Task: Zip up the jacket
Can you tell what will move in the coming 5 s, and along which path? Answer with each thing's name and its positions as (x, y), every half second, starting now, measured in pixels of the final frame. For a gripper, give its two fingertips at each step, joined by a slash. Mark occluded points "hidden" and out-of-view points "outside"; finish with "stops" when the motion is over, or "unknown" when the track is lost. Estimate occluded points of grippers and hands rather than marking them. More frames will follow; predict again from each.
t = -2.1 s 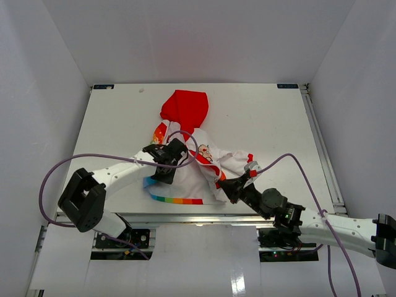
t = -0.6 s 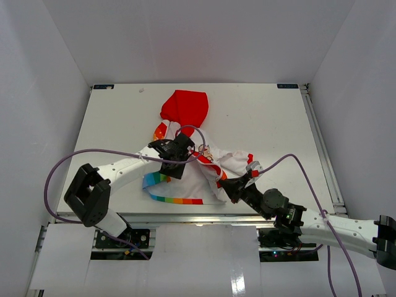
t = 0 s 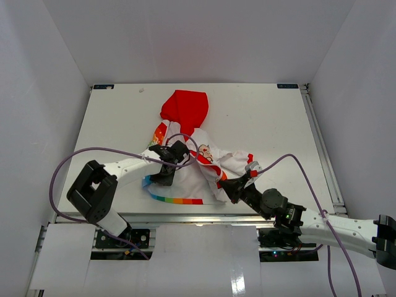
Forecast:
white jacket with red hood and rainbow trim: (193, 154) (193, 154) (193, 154) (193, 154) (193, 154) (193, 154) (193, 154) (193, 154) (193, 154) (196, 156) (199, 160)
robot's left gripper: (155, 181)/(163, 183) (152, 180)/(161, 182) (151, 174)/(161, 175) (159, 170)/(169, 173) (166, 176)/(175, 179) (158, 180)/(166, 183) (155, 178)/(164, 180) (159, 180)/(162, 181) (168, 173)/(168, 173) (189, 169)/(189, 169) (196, 173)/(196, 173)
robot's right gripper: (219, 180)/(219, 180) (219, 180)/(219, 180) (219, 180)/(219, 180) (219, 180)/(219, 180) (220, 180)/(220, 180) (220, 180)/(220, 180) (220, 181)/(220, 181) (220, 180)/(220, 180) (219, 183)/(219, 183) (205, 184)/(205, 184) (203, 184)/(203, 184)

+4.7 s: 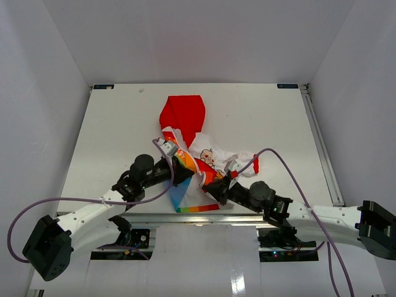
white jacket with red hood and rainbow trim: (198, 157) (199, 162) (200, 166) stops
robot's left gripper: (194, 171)/(194, 171) (197, 176)/(197, 176) (196, 185)/(196, 185) (196, 187)/(196, 187) stops
robot's right gripper: (203, 186)/(203, 186) (203, 184)/(203, 184) (205, 189)/(205, 189) (203, 191)/(203, 191) (205, 191)/(205, 191) (205, 192)/(205, 192) (206, 190)/(206, 190) (205, 193)/(205, 193) (205, 192)/(205, 192) stops

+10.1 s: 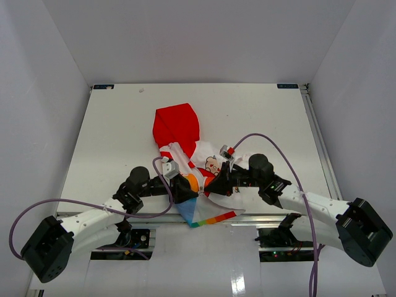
robot's left gripper: (197, 187)/(199, 194) (198, 187)/(199, 193) (199, 190)/(199, 190) (199, 191)/(199, 191) (199, 191)/(199, 191) (200, 190)/(200, 190) (200, 188)/(200, 188) (201, 185)/(201, 185) (199, 190)/(199, 190) (199, 194)/(199, 194) (199, 194)/(199, 194)
robot's right gripper: (204, 188)/(204, 188) (203, 190)/(203, 190) (203, 190)/(203, 190) (203, 187)/(203, 187) (203, 185)/(203, 185) (202, 182)/(202, 182) (201, 178)/(201, 178) (200, 173)/(200, 173) (200, 176)/(201, 174) (209, 173)/(212, 170) (204, 185)/(207, 182)

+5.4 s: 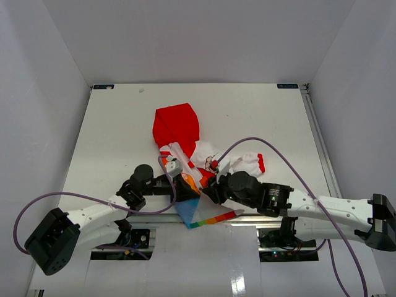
robot's right gripper: (202, 190)/(205, 187) (201, 190)/(205, 187) (201, 187)/(205, 183) (197, 190)/(201, 186) (198, 190)/(200, 187) (199, 189)/(199, 189) (197, 187)/(197, 187) (196, 185)/(196, 185) (195, 186)/(195, 186) (190, 179)/(190, 179) (194, 176)/(195, 176)

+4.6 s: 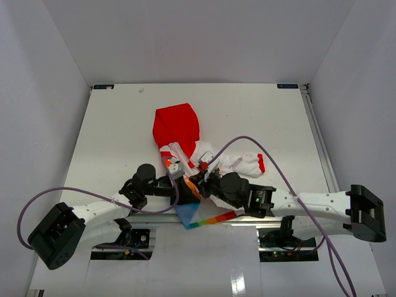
robot's right gripper: (189, 178)/(189, 178) (197, 178)/(201, 174) (201, 175)/(210, 164) (209, 194)/(217, 181) (208, 205)/(212, 193) (204, 201)/(209, 190) (203, 197)/(207, 189) (205, 194)/(207, 191) (205, 194)/(207, 190) (205, 192)/(205, 192) (200, 183)/(200, 183)

